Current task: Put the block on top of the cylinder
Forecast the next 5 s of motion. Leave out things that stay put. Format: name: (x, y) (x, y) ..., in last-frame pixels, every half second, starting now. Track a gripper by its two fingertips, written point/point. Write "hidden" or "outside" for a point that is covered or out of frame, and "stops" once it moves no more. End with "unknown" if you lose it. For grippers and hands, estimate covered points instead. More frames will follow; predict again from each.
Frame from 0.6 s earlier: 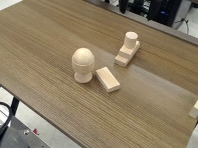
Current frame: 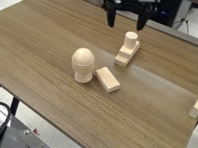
rectangular wooden block: (108, 79) (108, 79) (108, 79) (108, 79) (108, 79) (108, 79) (108, 79) (109, 77) (117, 62) (134, 33) (140, 30)
black robot gripper: (111, 27)/(139, 30) (103, 48)/(131, 48) (94, 69)/(122, 65) (95, 81)/(123, 76) (103, 86)/(128, 81) (97, 81)/(121, 76) (99, 82)/(123, 77) (101, 80)/(120, 76) (108, 66)/(125, 62) (123, 38)/(141, 33) (130, 34)/(147, 30)

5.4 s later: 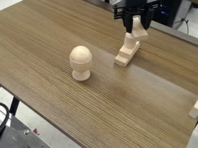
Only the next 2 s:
rectangular wooden block: (138, 29) (137, 30) (136, 32) (135, 32) (135, 33)
black robot gripper: (129, 33)/(145, 29) (128, 33)/(144, 29) (127, 34)/(143, 31) (127, 35)/(143, 33) (122, 36)/(144, 32)

